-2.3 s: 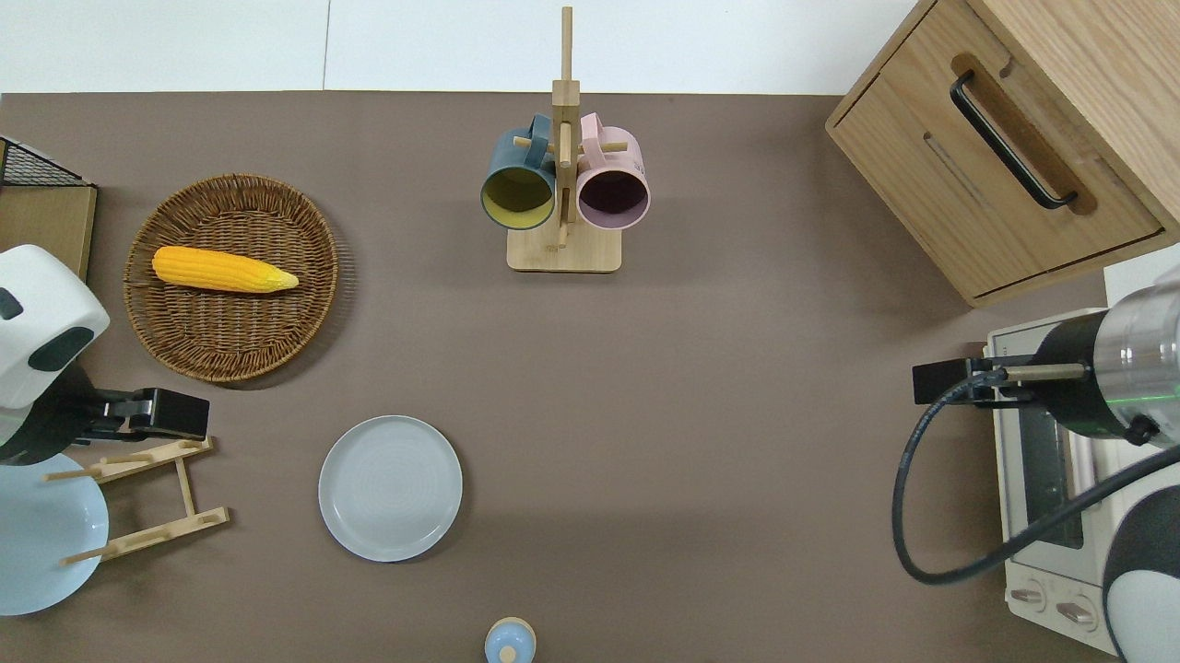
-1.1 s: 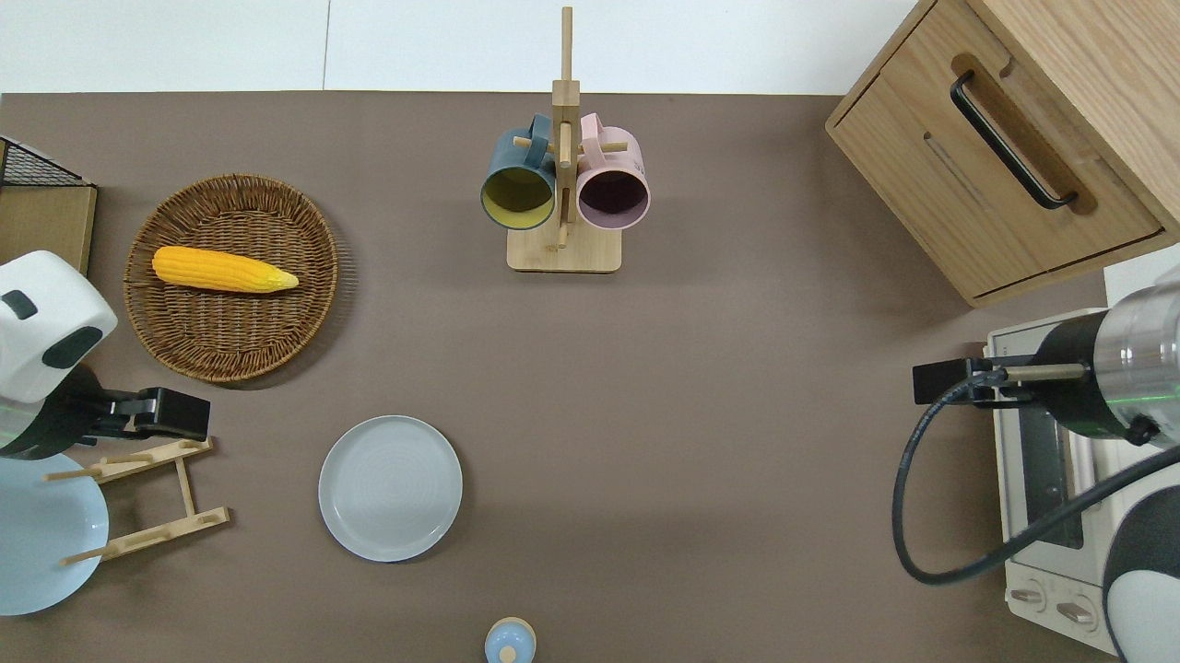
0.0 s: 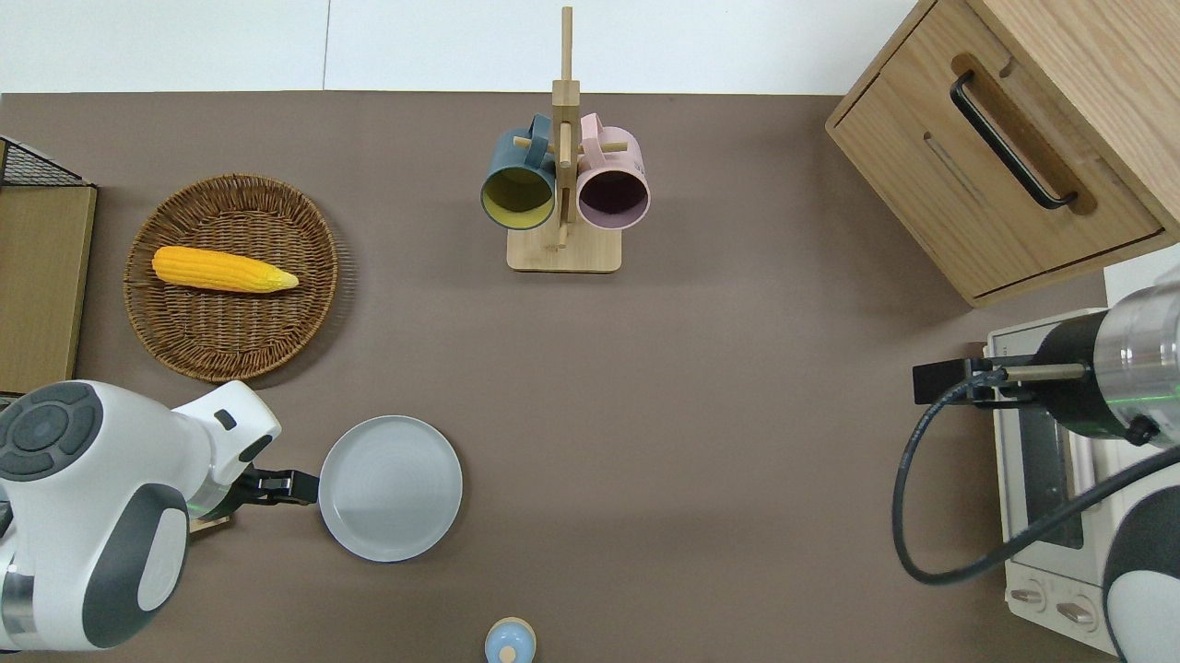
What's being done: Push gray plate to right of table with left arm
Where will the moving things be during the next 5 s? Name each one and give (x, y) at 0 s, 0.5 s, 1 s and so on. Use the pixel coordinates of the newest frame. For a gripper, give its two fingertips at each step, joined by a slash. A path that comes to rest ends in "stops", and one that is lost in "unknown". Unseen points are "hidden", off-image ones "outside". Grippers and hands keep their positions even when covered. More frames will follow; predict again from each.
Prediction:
gray plate: (391, 488) (391, 488) (391, 488) (391, 488) (391, 487) (395, 484) (402, 481) (439, 475) (493, 471) (537, 475) (574, 481)
robot's left gripper: (310, 497)/(236, 499) (328, 504)/(262, 510) (340, 502)/(277, 511) (347, 499)/(298, 507) (338, 499)/(325, 502) (333, 499)/(330, 500) (356, 498)/(354, 499) (408, 496)/(406, 497) (446, 497)/(444, 498) (486, 501)/(483, 502) (522, 508)/(520, 509)

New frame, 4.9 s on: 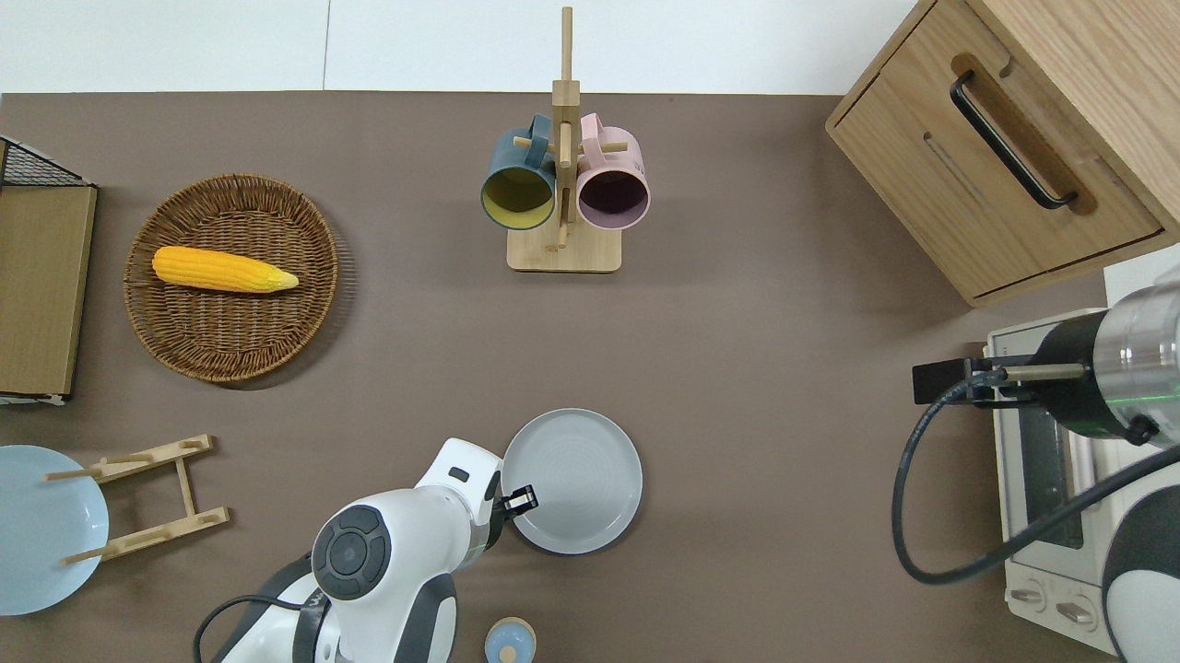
gray plate: (572, 481) (579, 481) (579, 481) (579, 481) (580, 479) (590, 476) (594, 475) (594, 475) (594, 475) (613, 478) (621, 479)
robot's left gripper: (515, 507)/(513, 508) (523, 508)/(521, 509) (523, 508)/(521, 509) (525, 507)/(523, 508) (534, 507)/(531, 508) (535, 507)/(533, 508) (535, 507)/(533, 508) (540, 504)/(538, 505) (550, 506)/(548, 507) (565, 507)/(563, 508) (565, 507)/(563, 508)

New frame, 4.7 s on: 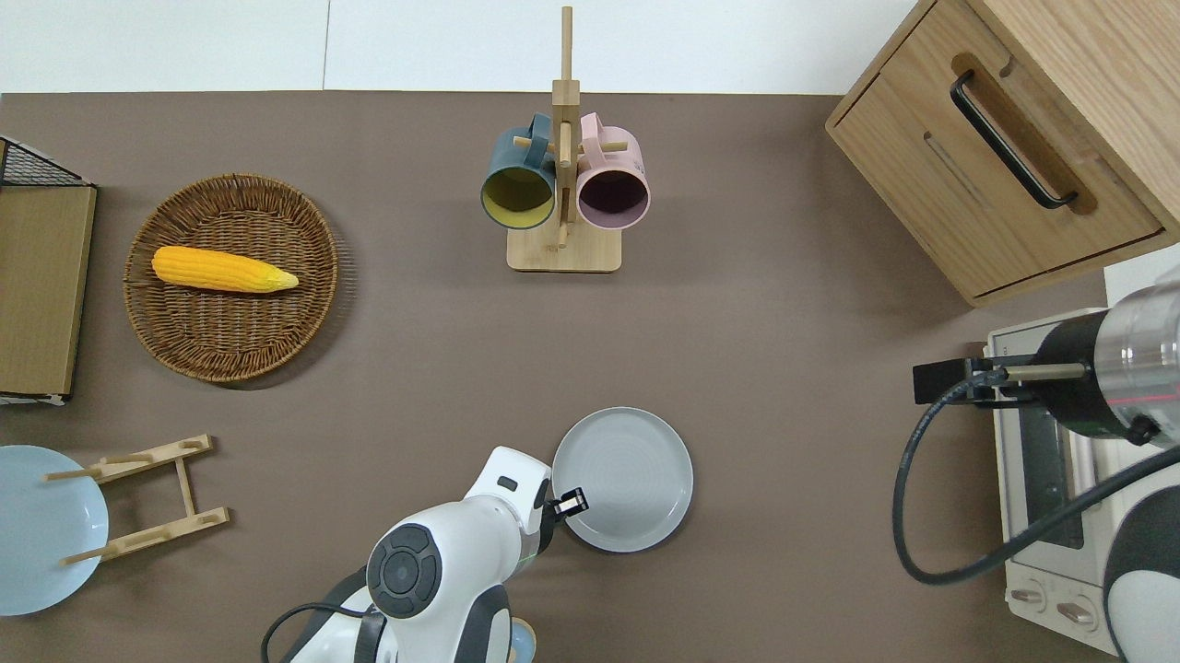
gray plate: (621, 479) (621, 479) (621, 479) (625, 479) (639, 479) (645, 479) (663, 481) (678, 483) (686, 485) (695, 487) (701, 488)
robot's left gripper: (565, 507)/(563, 508) (565, 507)/(563, 508) (567, 506)/(565, 507) (579, 506)/(577, 507) (585, 505)/(583, 506) (592, 504)/(590, 505) (608, 505)/(605, 506) (629, 509)/(627, 509) (645, 509)/(640, 511) (666, 505)/(628, 517) (670, 499)/(612, 518)

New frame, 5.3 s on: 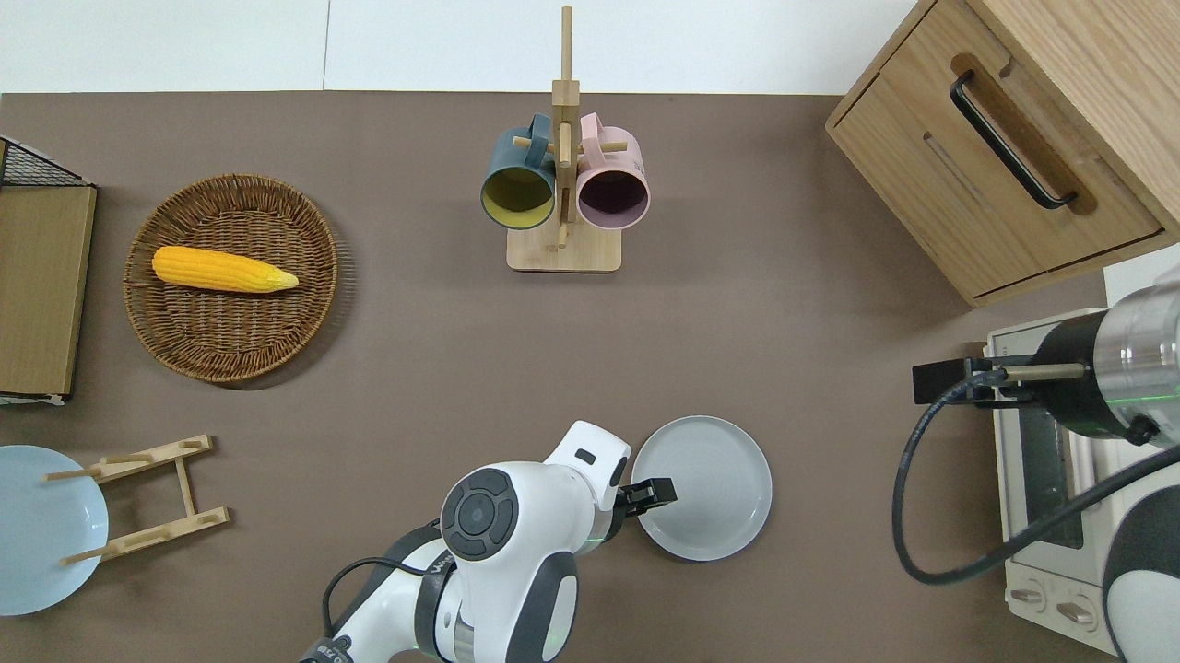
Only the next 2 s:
robot's left gripper: (662, 497)/(603, 517) (564, 471)/(496, 486) (443, 434)/(369, 438) (386, 406)/(306, 410) (307, 350)/(217, 360)

